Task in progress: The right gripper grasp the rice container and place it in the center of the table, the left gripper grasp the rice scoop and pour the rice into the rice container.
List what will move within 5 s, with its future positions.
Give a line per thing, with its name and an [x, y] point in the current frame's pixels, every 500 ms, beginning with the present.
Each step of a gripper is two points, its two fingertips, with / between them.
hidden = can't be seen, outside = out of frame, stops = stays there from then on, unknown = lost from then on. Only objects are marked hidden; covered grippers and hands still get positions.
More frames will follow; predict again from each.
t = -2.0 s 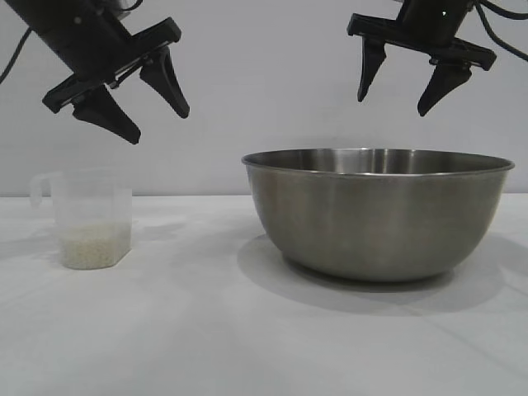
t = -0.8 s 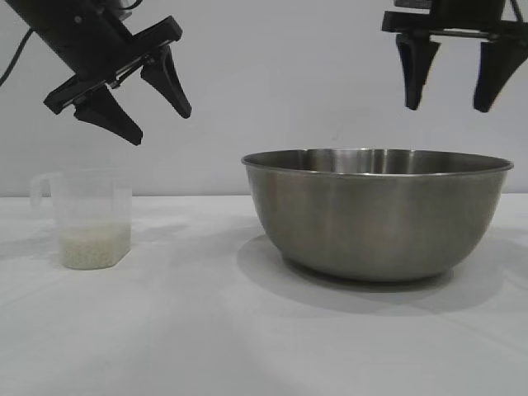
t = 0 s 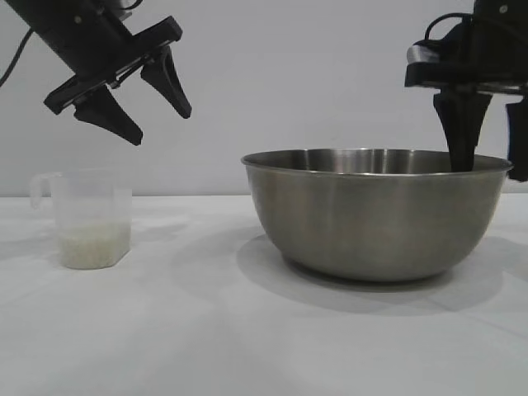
stainless steel bowl: [378, 212] [366, 211] [310, 218] [304, 219] stops
left gripper: [139, 143]/[188, 116] [139, 143]/[188, 116] [139, 143]/[188, 116] [139, 143]/[188, 116] [139, 143]/[189, 116] [141, 144]/[190, 116] [141, 144]/[190, 116] [141, 144]/[190, 116] [139, 142]/[188, 115] [134, 133]/[183, 111] [105, 71]/[154, 54]
right gripper: [463, 181]/[518, 181] [467, 194]/[476, 195] [418, 198]/[429, 200] [386, 192]/[437, 198] [403, 122]/[473, 126] [463, 74]/[526, 76] outside outside outside outside outside

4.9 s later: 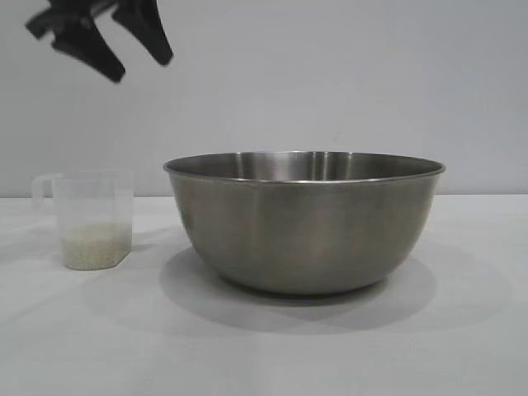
clear plastic measuring cup: [90, 218] [90, 218] [90, 218] [90, 218] [90, 218] [90, 218] [90, 218] [90, 218] [90, 218] [90, 218] [101, 200]
left gripper: [120, 80]/[168, 63] [22, 25]/[79, 6] outside outside outside outside outside [3, 215]/[8, 195] [24, 212]/[21, 185] [48, 209]/[45, 179] [73, 187]/[79, 167]

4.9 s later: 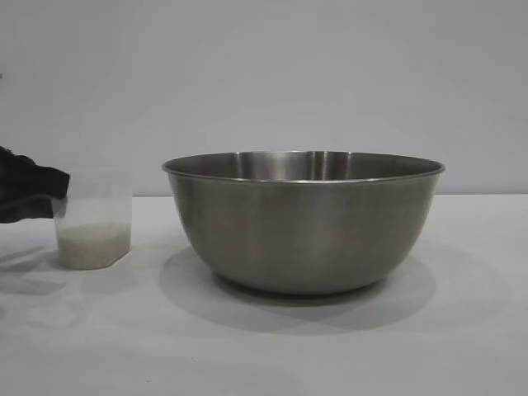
clear plastic measuring cup: [90, 218] [136, 144] [181, 70] [228, 45] [255, 46] [266, 53] [272, 57] [269, 60] [268, 57] [245, 33] [201, 12]
left gripper: [61, 207]/[67, 185] [110, 123]/[116, 109] [159, 40]/[166, 33] [218, 7]/[224, 5] [271, 4]/[269, 1] [303, 9]/[299, 1] [312, 13]/[317, 2] [310, 15]/[317, 4] [312, 11]/[318, 1] outside outside

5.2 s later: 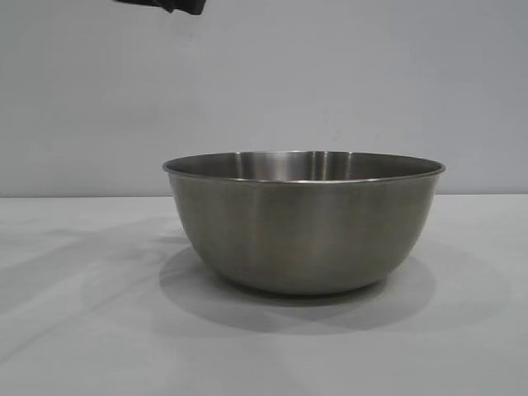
clear plastic measuring cup: [182, 14] [124, 79] [91, 150] [102, 190] [109, 214] stops
left gripper: outside [140, 66]/[145, 60] [100, 126]/[105, 120] [96, 171]/[103, 167] [70, 227]/[82, 214] [48, 198]/[44, 161] [30, 117]/[16, 27] outside outside outside outside

